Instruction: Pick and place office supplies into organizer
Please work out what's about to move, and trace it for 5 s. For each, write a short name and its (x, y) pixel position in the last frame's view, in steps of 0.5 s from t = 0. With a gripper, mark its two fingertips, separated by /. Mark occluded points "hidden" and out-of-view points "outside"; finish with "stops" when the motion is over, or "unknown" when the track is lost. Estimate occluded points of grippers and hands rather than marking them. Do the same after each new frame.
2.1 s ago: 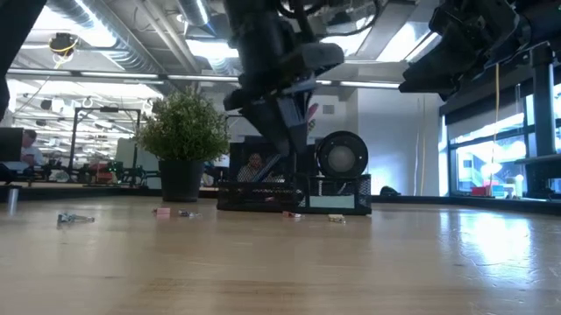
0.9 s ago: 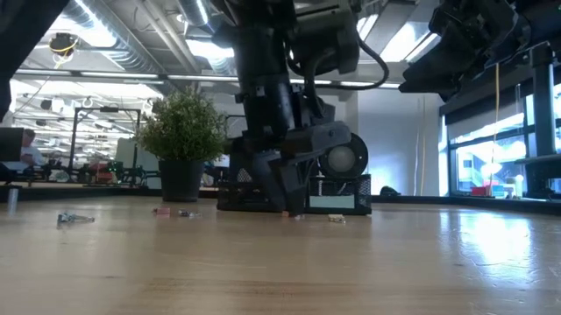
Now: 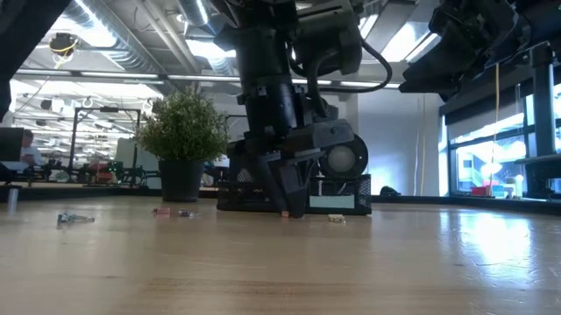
pink binder clip: (291, 214) (292, 214) (291, 202) (287, 187) (277, 177) hidden hidden hidden hidden hidden hidden
robot's left gripper: (284, 216)/(295, 219) (287, 217)/(292, 219) (290, 206)/(296, 207) (288, 178)/(293, 179) (273, 162)/(277, 164) (266, 167)/(272, 170) (269, 164)/(275, 167) (303, 137)/(300, 138) (350, 119)/(328, 127) (347, 156)/(325, 163) (353, 184)/(330, 191)

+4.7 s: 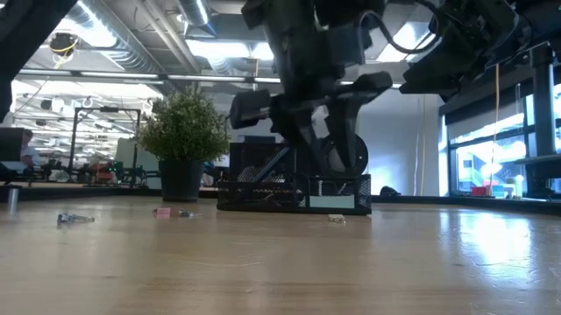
pale yellow binder clip: (337, 218) (337, 218) (337, 218) (331, 218) (325, 219) (320, 219) (316, 219) (321, 220) (314, 183) (292, 157) hidden
robot's left gripper: (346, 166)/(324, 173) (341, 202)/(318, 208) (340, 214)/(317, 220) (329, 219)/(310, 223) (322, 222)/(302, 226) (308, 226)/(289, 228) (306, 227)/(290, 229) (320, 226)/(312, 227) (310, 173)/(304, 174) (282, 160)/(282, 161) (252, 185)/(251, 187)

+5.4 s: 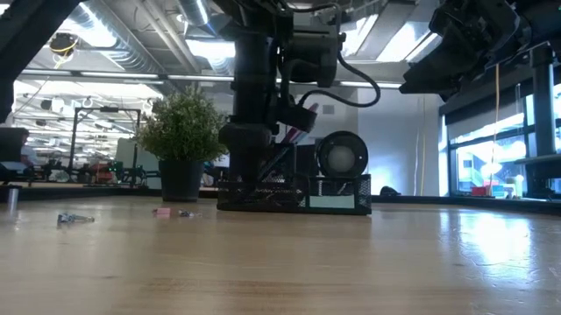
robot's left gripper: (254, 183)/(253, 186) (252, 169)/(250, 173) (246, 125)/(251, 120) (203, 154)/(208, 154) (189, 194)/(192, 200) (191, 194)/(192, 200) (191, 198)/(192, 204) (174, 215)/(174, 222) (183, 219)/(177, 224) (186, 220)/(173, 223) (188, 220)/(176, 221)

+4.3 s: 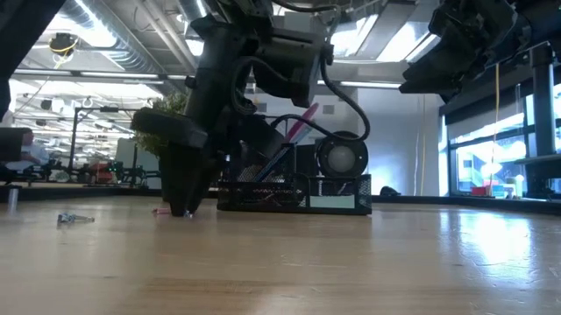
blue binder clip: (188, 214) (188, 213) (188, 213) (220, 187) (249, 167) hidden hidden hidden hidden hidden hidden
robot's left gripper: (186, 220)/(175, 224) (188, 219)/(175, 221) (187, 220)/(178, 221) (185, 204)/(178, 205) (257, 160)/(256, 161) (256, 160)/(258, 162) (256, 160)/(258, 163) (227, 162)/(228, 164) (191, 157)/(178, 157) (168, 166)/(154, 167) (181, 183)/(158, 186)

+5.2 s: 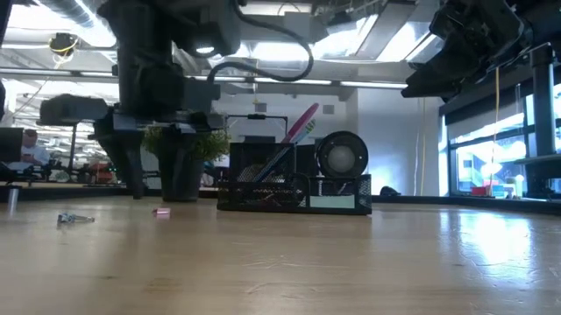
pink binder clip: (162, 211) (162, 211) (161, 211) (158, 211) (155, 212) (151, 212) (147, 212) (182, 188) (248, 165) hidden hidden
robot's left gripper: (175, 191)/(148, 196) (184, 193)/(159, 196) (172, 219)/(146, 223) (166, 220)/(148, 223) (165, 220)/(141, 222) (158, 220)/(133, 221) (156, 222)/(141, 222) (178, 206)/(168, 206) (264, 157)/(261, 159) (259, 171)/(258, 173) (257, 179)/(255, 183)

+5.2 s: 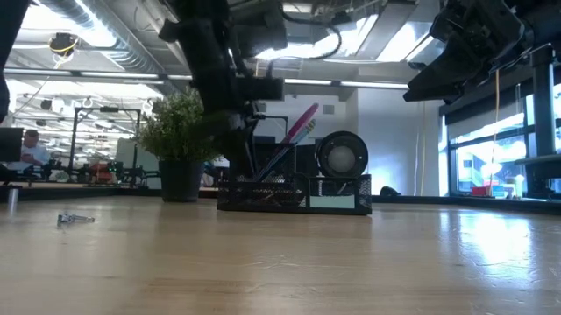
blue binder clip: (74, 218) (74, 218) (74, 218) (74, 218) (74, 218) (74, 218) (74, 218) (79, 218) (79, 218) (96, 197) (107, 184)
robot's left gripper: (255, 172)/(253, 177) (236, 136)/(232, 132) (120, 145)/(116, 135) (89, 157)/(89, 151) (73, 201)/(63, 203) (80, 218)/(70, 222) (94, 218)/(86, 224) (90, 220)/(84, 223) (84, 220)/(77, 223) (83, 221)/(80, 222) (181, 166)/(180, 164)

